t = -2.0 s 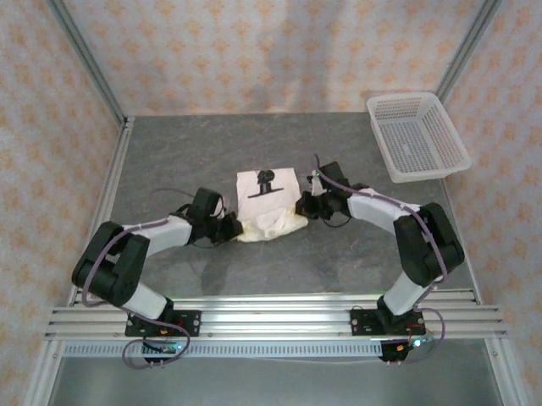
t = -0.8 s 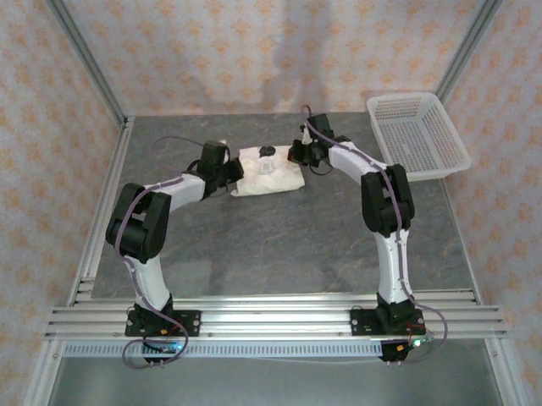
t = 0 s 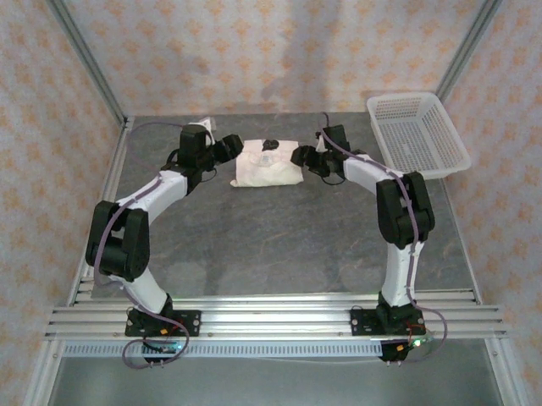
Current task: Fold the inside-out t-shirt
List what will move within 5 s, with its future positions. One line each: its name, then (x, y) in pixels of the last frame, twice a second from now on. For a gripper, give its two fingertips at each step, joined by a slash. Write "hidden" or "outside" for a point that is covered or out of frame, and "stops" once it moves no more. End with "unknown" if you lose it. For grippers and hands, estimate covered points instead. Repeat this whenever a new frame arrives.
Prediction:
white t-shirt: (268, 164) (268, 164) (270, 217) (271, 215) (270, 213) (270, 209) (267, 211) (263, 214) (257, 213) (251, 212) (245, 211)
robot's left gripper: (224, 148)/(239, 142) (245, 164)/(251, 160) (245, 210)/(245, 209) (240, 204)/(241, 203) (240, 201)/(240, 201) (240, 202)/(240, 202) (231, 204)/(231, 204) (218, 196)/(226, 193) (245, 224)/(247, 223) (225, 205)/(236, 199) (175, 208)/(200, 198)
robot's right gripper: (294, 159)/(308, 165) (287, 161)/(290, 162) (295, 216)/(295, 216) (300, 197)/(300, 197) (296, 194)/(296, 194) (296, 188)/(296, 188) (289, 197)/(290, 197) (300, 181)/(314, 185) (290, 213)/(301, 214) (298, 187)/(317, 195) (266, 218)/(276, 223)

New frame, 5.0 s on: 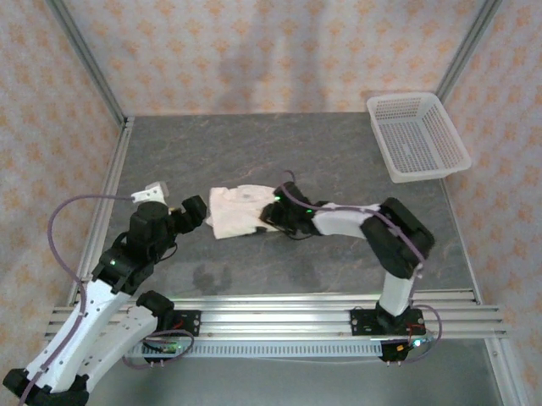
white t-shirt: (245, 211) (183, 192) (173, 189) (171, 185) (167, 175) (162, 165) (161, 157) (164, 152) (168, 141) (172, 129) (173, 127)
robot's left gripper: (175, 208)/(199, 199) (164, 224)/(183, 209) (176, 227)/(184, 203) (173, 217)/(179, 196) (168, 192)/(174, 177) (155, 163)/(163, 146) (154, 175)/(160, 155) (159, 175)/(165, 156) (158, 160)/(165, 143) (160, 143)/(165, 125) (149, 142)/(160, 117)
robot's right gripper: (264, 217)/(274, 223) (219, 180)/(235, 189) (289, 166)/(305, 177) (292, 178)/(309, 188) (287, 178)/(304, 188) (286, 181)/(303, 191) (285, 178)/(303, 187) (285, 177)/(303, 187) (284, 176)/(302, 185) (285, 177)/(303, 187) (340, 166)/(360, 179)

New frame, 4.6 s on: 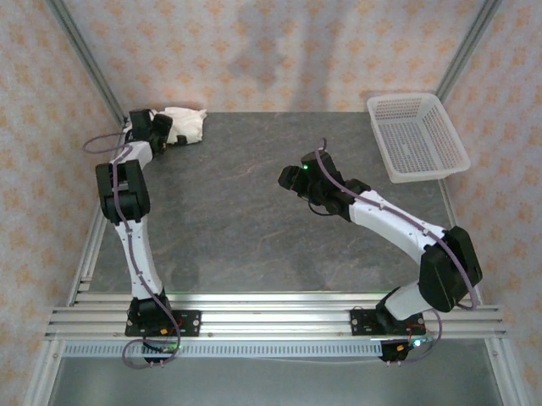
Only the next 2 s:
robot's left gripper: (162, 140)/(167, 122) (138, 130)/(152, 107) (143, 199)/(171, 185) (145, 208)/(174, 198) (165, 190)/(194, 187)
robot's right gripper: (285, 177)/(303, 187) (351, 167)/(373, 179) (376, 198)/(407, 208) (372, 188)/(400, 197) (367, 185)/(395, 192)

